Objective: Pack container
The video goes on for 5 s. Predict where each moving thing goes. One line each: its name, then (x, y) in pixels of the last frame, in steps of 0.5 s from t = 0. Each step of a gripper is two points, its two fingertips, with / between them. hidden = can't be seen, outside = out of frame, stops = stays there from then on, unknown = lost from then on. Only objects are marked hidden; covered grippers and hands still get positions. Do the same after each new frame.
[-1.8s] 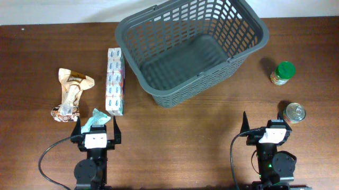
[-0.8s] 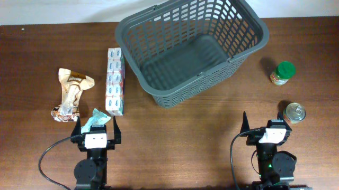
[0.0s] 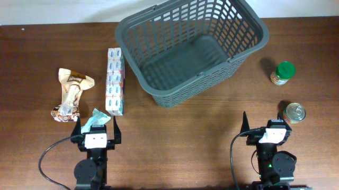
robot's left gripper: (83, 118)/(113, 117) (95, 112)/(124, 116) (113, 113)/(139, 124) (134, 126)/(153, 148) (114, 152)/(135, 155) (109, 152)/(132, 149) (119, 135)/(144, 137) (165, 130)/(193, 146) (180, 132)/(205, 149) (182, 139)/(207, 154) (187, 137)/(212, 153)
robot's right gripper: (246, 113)/(276, 113) (249, 109)/(277, 111) (248, 116)/(277, 115) (256, 121)/(289, 117) (259, 103)/(294, 103) (256, 57)/(290, 55) (240, 36)/(269, 35) (234, 25)/(261, 24) (228, 26)/(253, 27) (231, 30)/(257, 32) (235, 22)/(263, 23)

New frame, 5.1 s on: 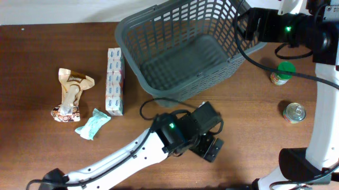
robot's left gripper: (192, 132)/(218, 149) (203, 118)/(230, 138) (190, 104)/(218, 120) (200, 106)/(200, 107) (194, 94)/(194, 94) (196, 96)/(196, 96) (200, 100)/(200, 100) (201, 101)/(201, 101) (201, 101)/(201, 101) (197, 97)/(197, 97) (190, 91)/(190, 91)
robot's right gripper: (235, 22)/(263, 23) (238, 21)/(267, 23) (239, 11)/(269, 12) (238, 26)/(241, 26) (254, 35)/(254, 35) (257, 36)/(258, 36) (256, 31)/(256, 31) (254, 34)/(254, 34) (253, 37)/(253, 37) stops

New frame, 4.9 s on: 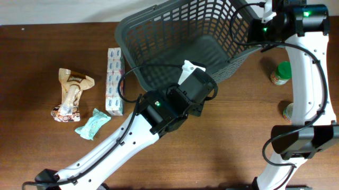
grey plastic basket: (191, 50) (191, 49) (193, 43) (197, 39) (198, 38) (199, 38) stops
robot's left gripper: (190, 92)/(190, 92) (188, 90)/(188, 90) (176, 82)/(176, 82) (166, 76)/(166, 76) (157, 72)/(157, 72) (156, 72)/(156, 72) (153, 71)/(153, 71) (151, 70)/(151, 70) (151, 70)/(151, 70) (144, 69)/(144, 69) (94, 76)/(101, 74)
robot's right gripper: (253, 39)/(253, 39) (252, 40)/(252, 40) (251, 42)/(251, 42) (251, 45)/(252, 45) (251, 46)/(252, 46) (251, 46)/(252, 46) (252, 48)/(252, 48) (251, 48)/(251, 48) (249, 45)/(249, 45) (256, 35)/(256, 35) (323, 42)/(323, 42)

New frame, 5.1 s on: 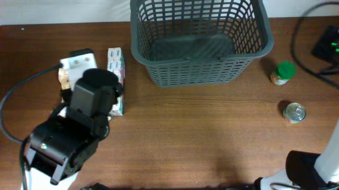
robot's left gripper: (84, 78)/(91, 76) (18, 100)/(54, 78) (18, 100)/(53, 78) (22, 99)/(57, 77) (25, 103)/(61, 83) (26, 105)/(61, 85) (27, 107)/(62, 88) stops
robot's right gripper: outside outside (321, 92)/outside (304, 89)/(326, 109) (294, 75)/(316, 92) (293, 58)/(315, 72) (285, 65)/(308, 78) (279, 67)/(301, 79) (275, 73)/(297, 84) stops

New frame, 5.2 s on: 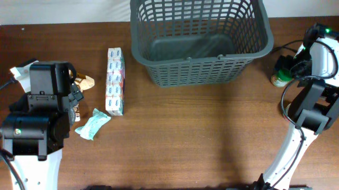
green-lidded jar: (283, 76) (281, 76) (281, 77) (290, 67) hidden hidden hidden hidden hidden hidden hidden
robot's right gripper: (273, 75)/(296, 85) (268, 77)/(290, 85) (273, 79)/(286, 83) (279, 70)/(293, 75) (319, 27)/(336, 35) outside (208, 14)/(224, 16) (205, 37)/(219, 38) (203, 47)/(217, 48) (203, 51)/(217, 52) (205, 57)/(218, 57)

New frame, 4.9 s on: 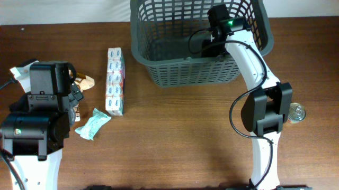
robot's right gripper: (204, 57)/(218, 57) (204, 57)/(218, 57) (200, 56)/(223, 57) (201, 34)/(227, 34) (283, 8)/(313, 22) (310, 35)/(337, 54) (300, 79)/(326, 95) (305, 90)/(332, 110) (291, 97)/(315, 113) (291, 104)/(314, 120) (286, 105)/(309, 120)

